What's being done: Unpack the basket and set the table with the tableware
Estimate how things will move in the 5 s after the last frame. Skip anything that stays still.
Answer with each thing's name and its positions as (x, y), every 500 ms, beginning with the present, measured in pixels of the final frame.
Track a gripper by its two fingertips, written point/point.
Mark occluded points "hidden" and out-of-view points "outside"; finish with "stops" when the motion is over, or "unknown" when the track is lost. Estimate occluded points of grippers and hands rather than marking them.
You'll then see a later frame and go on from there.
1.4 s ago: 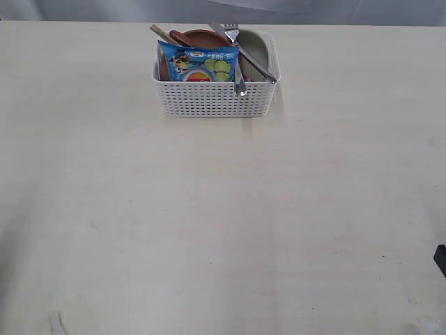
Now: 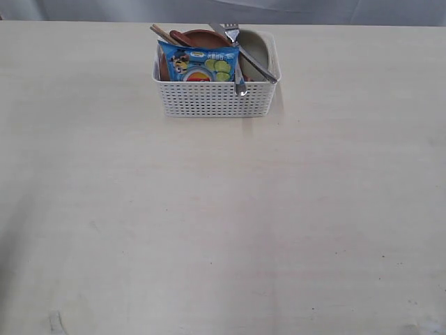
steel table knife: (243, 53) (243, 53) (243, 53) (243, 53) (242, 52) (241, 51) (244, 37) (264, 17) (334, 14) (329, 87) (258, 156)
steel fork: (236, 59) (236, 59) (236, 59) (236, 59) (235, 61) (234, 62) (235, 65) (245, 152) (250, 189) (251, 193) (251, 193)
robot's right gripper: outside outside outside (255, 39)/(278, 41) (243, 61)/(264, 54) (246, 66)/(252, 63) (252, 50)/(255, 48) (272, 22)/(276, 20) (332, 15)/(336, 15) (345, 93)/(349, 94) (268, 175)/(272, 177)

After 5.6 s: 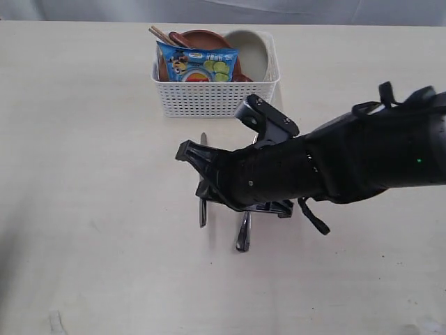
steel table knife: (203, 179) (200, 190) (196, 191) (196, 191) (195, 191) (170, 203) (157, 213) stops
robot's right gripper: (199, 192)/(203, 194) (188, 197)/(210, 208) (170, 183)/(194, 186) (225, 174)/(256, 168) (182, 226)/(214, 218) (178, 233)/(186, 232) (157, 242)/(157, 242) (139, 211)/(175, 213) (135, 226)/(163, 226) (148, 232)/(159, 232) (132, 234)/(161, 234)

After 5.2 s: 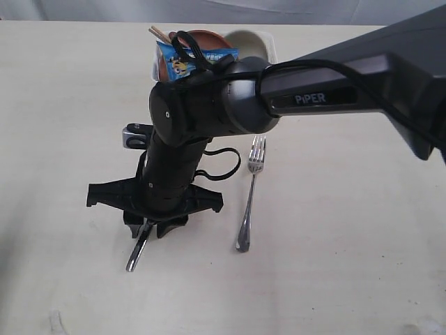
steel table knife: (155, 214) (154, 211) (155, 209) (155, 209) (155, 209) (155, 209) (155, 209) (155, 209) (159, 210) (165, 210) (172, 210)
robot's left gripper: outside outside outside outside outside (45, 125)/(45, 125) (136, 195)/(159, 215) (130, 223)/(151, 240) (144, 234)/(149, 236) (170, 231)/(170, 230) (172, 227)/(172, 227)
robot's right gripper: (133, 234)/(159, 234) (131, 236)/(156, 235) (145, 245)/(169, 240) (177, 168)/(187, 165) (307, 109)/(316, 109) (309, 110)/(319, 110) (309, 111)/(319, 111) (310, 114)/(319, 113) (310, 114)/(319, 114) (312, 120)/(321, 120) (310, 126)/(334, 124)

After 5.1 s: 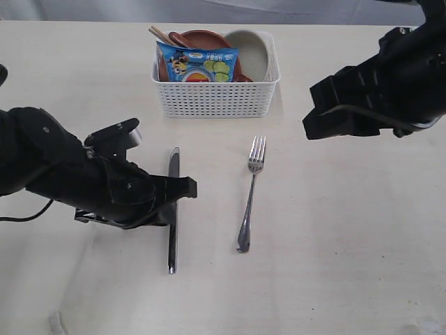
steel fork: (251, 193) (251, 193) (251, 193) (249, 193) (238, 201) (206, 204) (187, 203) (191, 204) (193, 206) stops
robot's left gripper: (172, 220)/(176, 219) (163, 167)/(185, 164) (52, 80)/(75, 76) outside outside outside outside outside outside outside outside
robot's right gripper: (308, 128)/(338, 124) (293, 160)/(325, 160) (250, 205)/(278, 204) (239, 201)/(266, 203) (239, 209)/(242, 209) (205, 233)/(208, 233) (182, 213)/(185, 213) (192, 212)/(195, 212) (190, 213)/(193, 213) (174, 211)/(204, 213) (209, 95)/(241, 98)

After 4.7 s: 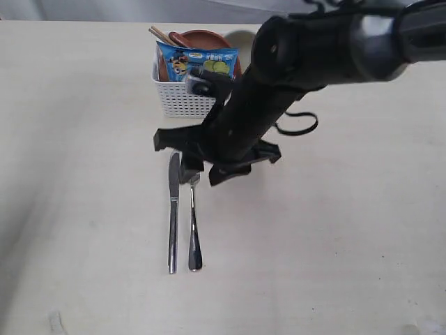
white ceramic bowl: (245, 57) (245, 57) (245, 57) (245, 57) (246, 58) (242, 62) (247, 29) (268, 6) (290, 0) (306, 55) (305, 118)
blue chip bag: (198, 73) (198, 73) (198, 73) (198, 73) (198, 73) (183, 72) (185, 69) (206, 68) (210, 68) stops
round brown plate: (201, 64) (201, 64) (201, 64) (201, 64) (201, 64) (196, 64) (199, 63) (208, 63) stops
wooden chopsticks: (194, 61) (194, 61) (194, 61) (194, 61) (194, 61) (190, 64) (193, 59) (203, 60) stops
dark wooden spoon: (212, 59) (212, 59) (212, 59) (212, 59) (212, 59) (209, 70) (226, 64) hidden hidden hidden hidden
robot's left gripper: outside outside (79, 86)/(93, 88) (86, 84)/(99, 86) (85, 83)/(98, 85) (84, 83)/(98, 85) (85, 85)/(98, 87) (86, 85)/(99, 87) (86, 86)/(99, 89) (87, 87)/(100, 90) (88, 90)/(100, 92)
robot's right gripper: (178, 184)/(209, 186) (227, 44)/(258, 49) (211, 48)/(233, 42) (265, 28)/(289, 22) (247, 51)/(269, 45) (257, 53)/(259, 52) (272, 10)/(275, 9) outside outside (349, 21)/(352, 22) (333, 169)/(336, 169)

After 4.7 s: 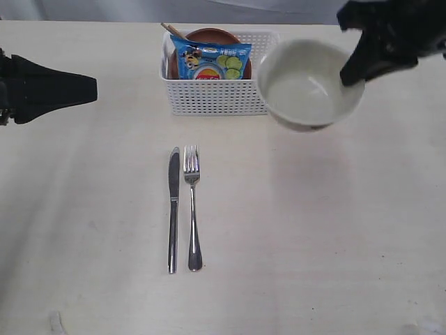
white ceramic bowl: (310, 85) (303, 134) (296, 183) (304, 194) (306, 201) stops
blue chip bag: (210, 68) (210, 68) (210, 68) (210, 68) (210, 68) (210, 68) (210, 68) (210, 63) (241, 33) (322, 14) (406, 57)
wooden chopsticks: (205, 61) (205, 61) (205, 61) (205, 61) (205, 61) (205, 61) (205, 61) hidden hidden (199, 82) (199, 82)
robot's right gripper: (346, 81)/(349, 82) (332, 173)/(335, 173) (327, 187)/(329, 187) (334, 197)/(337, 197) (320, 179)/(347, 181) (268, 14)/(301, 9) (212, 53)/(230, 32) (214, 68)/(221, 54) (220, 10)/(220, 9) outside (427, 68)/(428, 68)

